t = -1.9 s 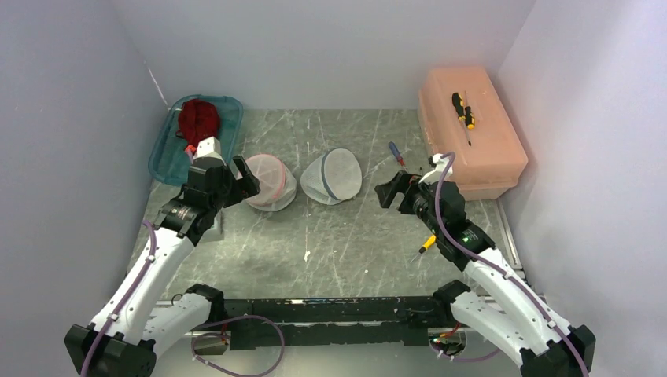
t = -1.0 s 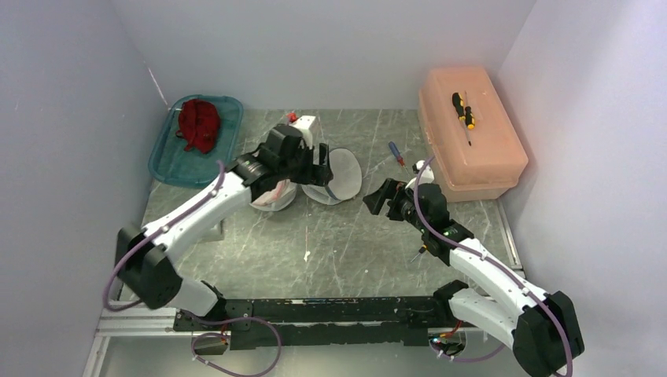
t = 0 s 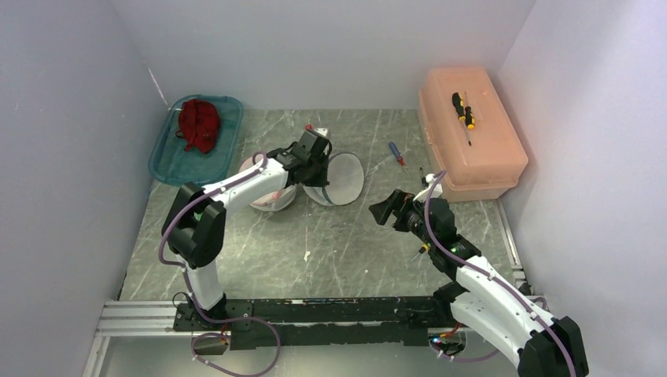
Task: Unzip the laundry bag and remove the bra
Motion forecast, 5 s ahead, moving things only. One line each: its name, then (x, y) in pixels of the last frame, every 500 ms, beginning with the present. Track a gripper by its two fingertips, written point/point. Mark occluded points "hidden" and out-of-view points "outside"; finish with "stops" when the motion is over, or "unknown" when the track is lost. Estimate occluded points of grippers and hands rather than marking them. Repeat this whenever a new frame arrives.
white mesh laundry bag with grey zipper: (333, 178) (337, 180) (335, 196) (334, 199) (333, 200) (350, 202) (362, 204) (364, 205) (365, 206) (360, 205) (337, 199)
robot's left gripper: (326, 183)/(326, 183) (333, 175)/(333, 175) (329, 189)/(329, 189) (328, 194)/(328, 194) (327, 195)/(327, 195) (320, 192)/(330, 190) (322, 222)/(341, 213) (338, 224)/(353, 211) (349, 218)/(354, 213) (345, 211)/(345, 211) (334, 189)/(334, 189)
robot's right gripper: (371, 206)/(393, 211) (377, 192)/(394, 196) (371, 195)/(382, 202) (367, 202)/(374, 212) (357, 203)/(360, 208) (364, 196)/(365, 196) (376, 209)/(377, 209) (376, 210)/(377, 210) (378, 214)/(379, 214) (373, 212)/(389, 218) (370, 225)/(388, 222)

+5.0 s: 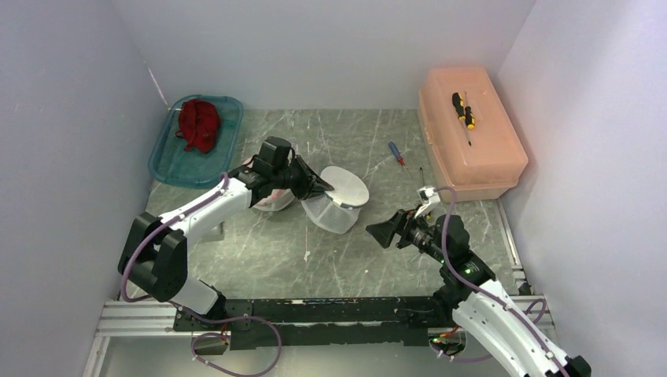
white mesh laundry bag with grey zipper: (335, 199) (340, 207) (341, 208) (341, 208) (341, 209) (341, 209) (341, 209) (341, 209) (340, 210) (349, 210) (361, 210)
robot's left gripper: (333, 190)/(333, 190) (335, 198)/(335, 198) (335, 200)/(335, 200) (334, 200)/(334, 200) (334, 202)/(334, 202) (334, 201)/(334, 201) (334, 201)/(334, 201) (334, 202)/(334, 202) (333, 202)/(333, 202) (336, 194)/(336, 194) (340, 190)/(356, 181)
robot's right gripper: (367, 227)/(384, 223) (354, 223)/(367, 217) (349, 221)/(358, 215) (349, 231)/(357, 227) (346, 226)/(354, 222) (346, 222)/(351, 220) (347, 221)/(350, 220) (349, 220)/(349, 219) (359, 219)/(359, 219) (371, 216)/(372, 216) (370, 225)/(371, 225)

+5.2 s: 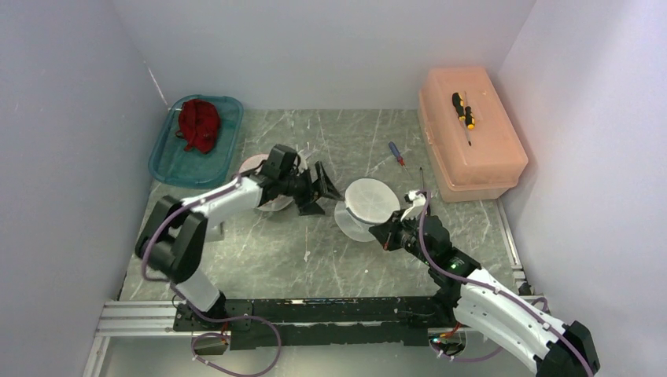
robot's left gripper: (326, 212)/(343, 199) (345, 216)/(359, 203) (354, 212)/(360, 206) (355, 208)/(356, 208) (348, 200)/(348, 200) (351, 185)/(355, 184) (329, 208)/(345, 200) (348, 218)/(362, 207) (357, 210)/(358, 210) (356, 203)/(356, 203) (350, 188)/(350, 188)
robot's right gripper: (371, 228)/(371, 228) (369, 226)/(370, 226) (370, 226)/(370, 226) (377, 228)/(377, 228) (382, 223)/(382, 223) (369, 223)/(370, 223) (370, 226)/(370, 226) (369, 227)/(370, 227) (371, 227)/(371, 227) (386, 226)/(387, 226) (372, 224)/(372, 223)

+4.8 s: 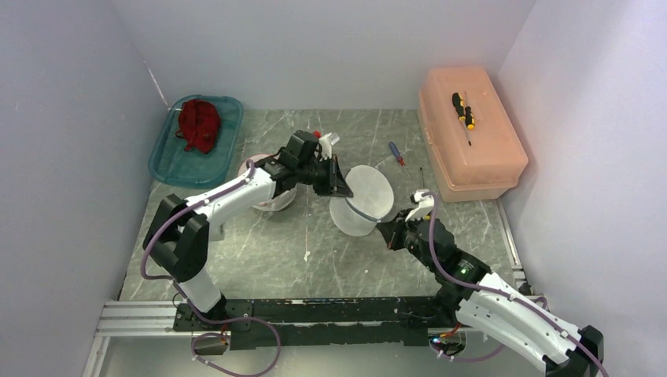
robot's left gripper: (351, 195)/(351, 195) (344, 198)/(346, 198) (326, 198)/(346, 191) (339, 225)/(356, 212) (347, 220)/(353, 216) (349, 217)/(349, 217) (348, 199)/(348, 199) (329, 216)/(345, 214) (331, 225)/(352, 214) (339, 230)/(357, 215) (347, 222)/(349, 220)
robot's right gripper: (378, 224)/(378, 224) (365, 228)/(366, 228) (365, 228)/(365, 228) (364, 230)/(364, 229) (363, 230)/(364, 230) (372, 231)/(372, 231) (374, 226)/(374, 225) (367, 233)/(368, 233) stops

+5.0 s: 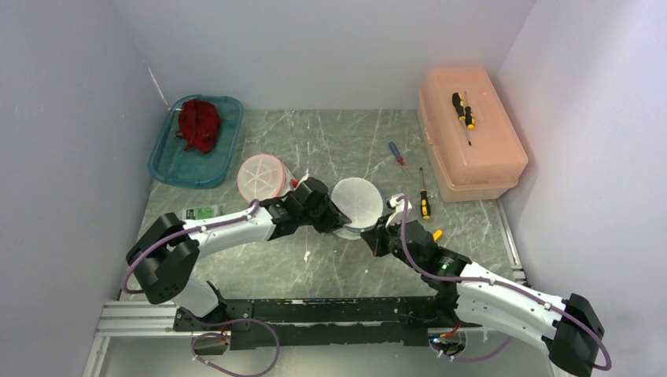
white mesh laundry bag with grey zipper: (355, 208) (356, 207) (362, 194) (356, 205) stops
robot's left gripper: (347, 223)/(349, 220) (345, 218)/(345, 217) (349, 197)/(349, 197) (337, 214)/(347, 214) (320, 226)/(342, 217) (340, 228)/(358, 215) (350, 221)/(352, 220) (348, 216)/(348, 216) (348, 203)/(349, 203) (320, 217)/(341, 211) (331, 228)/(354, 218)
robot's right gripper: (362, 233)/(363, 233) (375, 230)/(376, 230) (371, 226)/(371, 225) (365, 237)/(365, 236) (363, 235)/(364, 235) (361, 236)/(361, 236) (365, 234)/(366, 234) (374, 230)/(375, 230) (365, 228)/(366, 228) (363, 236)/(364, 236) (357, 233)/(357, 233)

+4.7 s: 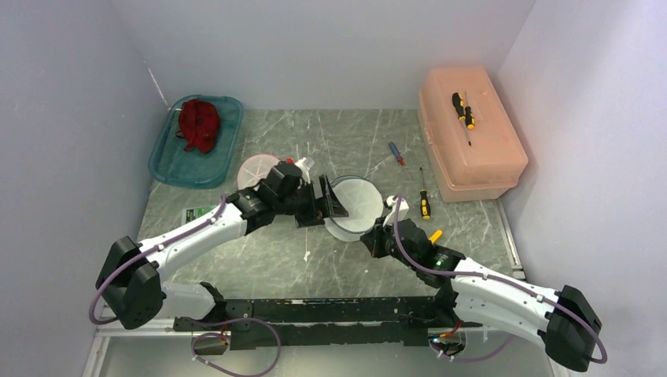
robot's left gripper: (325, 222)/(347, 214) (332, 227)/(355, 216) (346, 216)/(348, 215) (342, 211)/(342, 211) (342, 189)/(352, 185) (316, 205)/(337, 195) (323, 227)/(344, 212) (337, 216)/(344, 211) (343, 212)/(343, 212) (337, 215)/(348, 207) (311, 210)/(334, 204)
robot's right gripper: (362, 237)/(362, 237) (356, 232)/(356, 232) (356, 232)/(356, 232) (368, 229)/(368, 229) (363, 223)/(363, 223) (360, 226)/(360, 226) (353, 227)/(353, 227) (351, 227)/(351, 226) (361, 226)/(361, 226) (362, 228)/(370, 226) (361, 224)/(379, 218)

